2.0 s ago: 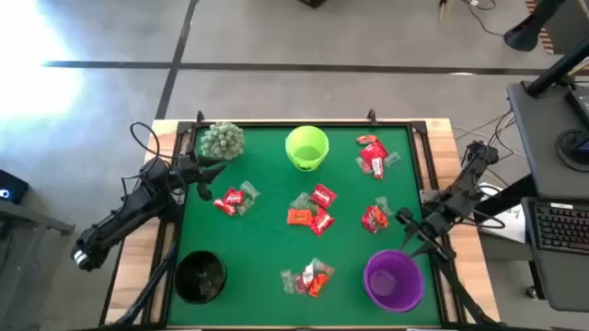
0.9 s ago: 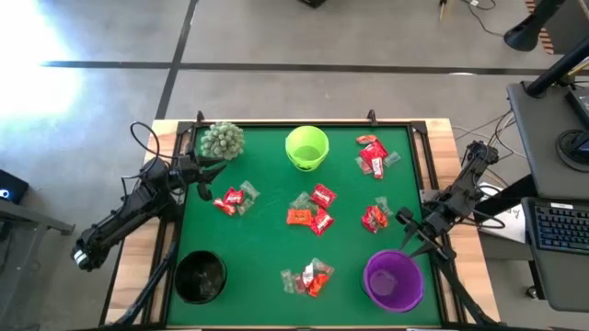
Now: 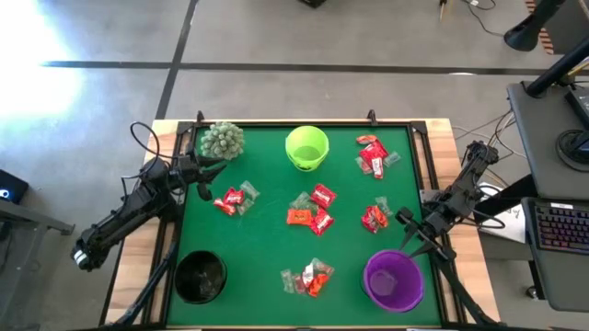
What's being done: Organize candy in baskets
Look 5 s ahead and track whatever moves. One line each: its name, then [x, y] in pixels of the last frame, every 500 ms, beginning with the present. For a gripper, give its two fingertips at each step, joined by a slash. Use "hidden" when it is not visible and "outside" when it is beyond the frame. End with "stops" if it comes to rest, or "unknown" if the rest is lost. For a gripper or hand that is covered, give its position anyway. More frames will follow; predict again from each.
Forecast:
robot's left gripper: [226, 160]/[228, 165] [226, 160]/[228, 165] [226, 160]/[228, 165] [226, 160]/[228, 165] [226, 160]/[228, 165] [226, 159]/[227, 163] [224, 156]/[225, 160] [221, 148]/[222, 151] stops
robot's right gripper: [405, 260]/[398, 254] [403, 258]/[397, 251] [397, 239]/[392, 232] [398, 235]/[392, 228] [390, 219]/[387, 213] [386, 196]/[386, 191] [386, 196]/[386, 191] [386, 196]/[386, 191] [386, 196]/[386, 191] [386, 197]/[386, 191] [388, 192]/[388, 187]

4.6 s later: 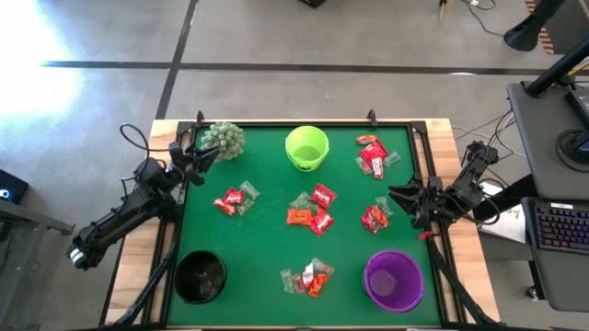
robot's left gripper: [221, 148]/[221, 150] [220, 145]/[220, 146] [207, 135]/[208, 138] [195, 124]/[197, 128] [201, 129]/[202, 133] [202, 132]/[203, 136] stops
robot's right gripper: [386, 197]/[386, 191] [391, 187]/[391, 181] [404, 170]/[404, 164] [401, 171]/[402, 165] [398, 166]/[405, 158] [390, 167]/[398, 160] [389, 154]/[399, 142] [390, 176]/[391, 162] [371, 184]/[373, 171] [369, 171]/[376, 162] [368, 188]/[376, 181]

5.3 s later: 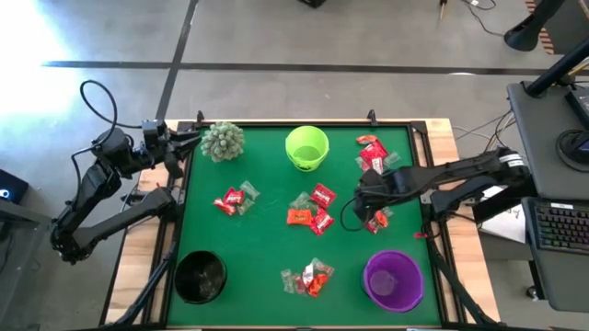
orange wrapped candy: [380, 216] [380, 216] [382, 218] [381, 219] [361, 203] [336, 184] [320, 162] [316, 136] [313, 144] [311, 150] [311, 151]
robot's left gripper: [203, 134]/[204, 138] [203, 134]/[205, 138] [203, 136]/[205, 140] [203, 136]/[205, 140] [203, 136]/[205, 139] [203, 136]/[205, 140] [203, 136]/[205, 140] [203, 136]/[205, 140] [203, 136]/[205, 140] [204, 136]/[205, 141] [207, 146]/[208, 154]
robot's right gripper: [367, 202]/[375, 194] [372, 214]/[380, 207] [378, 219]/[387, 212] [379, 221]/[384, 217] [375, 219]/[376, 219] [349, 200]/[350, 199] [320, 169]/[320, 169] [315, 140]/[315, 140] [309, 139]/[310, 139] [303, 137]/[308, 136] [307, 133]/[311, 131]

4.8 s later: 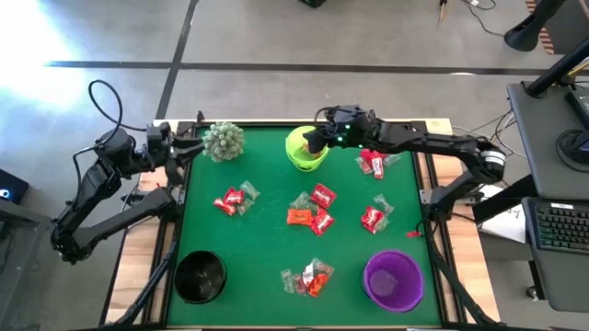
robot's left gripper: [206, 141]/[207, 147] [209, 161]/[211, 169] [211, 162]/[215, 169] [220, 170]/[223, 177] [225, 180]/[227, 188] [228, 186]/[231, 193] [243, 180]/[244, 187] [239, 187]/[240, 194] [239, 189]/[241, 196] [237, 193]/[239, 200] [233, 192]/[236, 199]
robot's right gripper: [303, 134]/[308, 133] [317, 138]/[321, 135] [318, 143]/[322, 140] [317, 145]/[322, 143] [319, 148]/[323, 145] [320, 149]/[324, 146] [319, 151]/[324, 148] [319, 151]/[324, 148] [319, 155]/[323, 152] [322, 158]/[326, 154] [322, 159]/[326, 156]

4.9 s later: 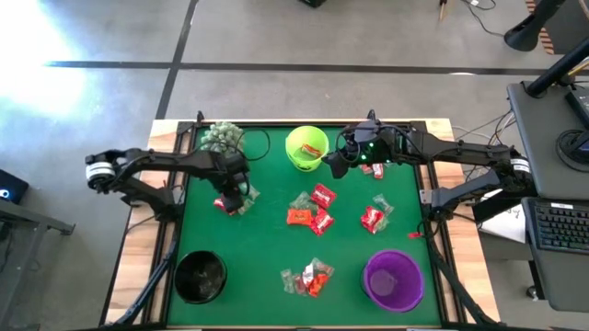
red wrapped candy: hidden hidden [222, 193] [214, 209] [201, 235] [188, 261] [192, 269] [199, 271] [206, 274] stops
robot's left gripper: [233, 191]/[236, 198] [236, 198]/[236, 199] [237, 195]/[237, 195] [216, 212]/[216, 212] [192, 260]/[192, 260] [190, 270]/[189, 271] [192, 267]/[188, 274] [221, 226]/[220, 234] [225, 198]/[225, 207] [225, 195]/[226, 204] [228, 198]/[230, 207]
robot's right gripper: [322, 159]/[326, 156] [322, 159]/[326, 156] [322, 159]/[326, 156] [322, 159]/[326, 156] [322, 159]/[326, 156] [322, 159]/[326, 156] [322, 159]/[326, 156] [319, 179]/[322, 176] [314, 221]/[318, 216] [315, 240]/[318, 234] [319, 252]/[322, 246]

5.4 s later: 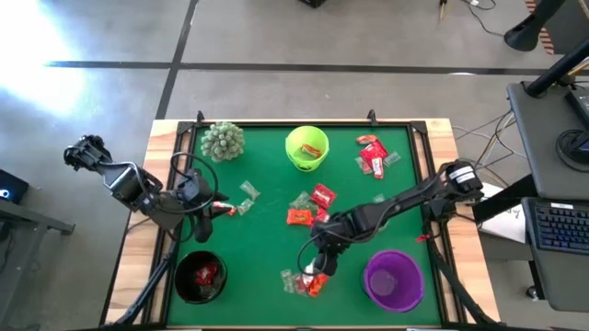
candy in clear wrapper: [322, 268] [322, 268] [321, 268] [322, 266] [325, 261] [345, 251] hidden hidden hidden [383, 281] [383, 281]
robot's left gripper: [230, 200]/[232, 209] [230, 200]/[232, 209] [230, 200]/[232, 209] [230, 200]/[232, 209] [230, 200]/[233, 209] [231, 200]/[233, 209] [232, 202]/[234, 210] [232, 201]/[234, 210] [232, 201]/[234, 210] [226, 195]/[228, 204] [218, 182]/[220, 190]
robot's right gripper: [320, 260]/[323, 254] [321, 272]/[324, 265] [320, 271]/[323, 265] [322, 269]/[322, 267] [323, 267]/[323, 267] [345, 250]/[345, 250] [378, 258]/[378, 258] [388, 276]/[388, 275] [383, 278]/[385, 274] [379, 250]/[382, 245] [364, 190]/[367, 187]

